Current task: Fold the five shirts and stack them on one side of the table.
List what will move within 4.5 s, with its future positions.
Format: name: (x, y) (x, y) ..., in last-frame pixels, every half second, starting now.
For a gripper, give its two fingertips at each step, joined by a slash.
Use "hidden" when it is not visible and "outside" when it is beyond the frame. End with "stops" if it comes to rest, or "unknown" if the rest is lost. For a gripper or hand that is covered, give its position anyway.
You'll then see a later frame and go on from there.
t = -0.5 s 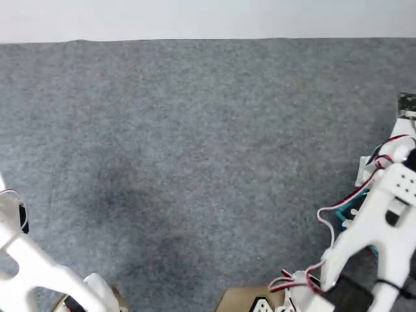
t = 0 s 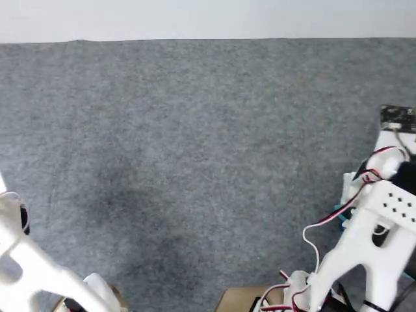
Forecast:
left gripper: outside outside (43, 233)/(31, 235) (47, 234)/(35, 237) (83, 220)/(73, 218) (128, 217)/(117, 212) (130, 218)/(119, 216) stops
right gripper: (356, 181)/(376, 185) (313, 172)/(333, 177) (269, 164)/(290, 169) (273, 181)/(296, 187) (273, 195)/(300, 204) (273, 201)/(301, 210) (273, 210)/(298, 216) (285, 222)/(300, 224) (294, 225)/(303, 226) (295, 225)/(304, 226)

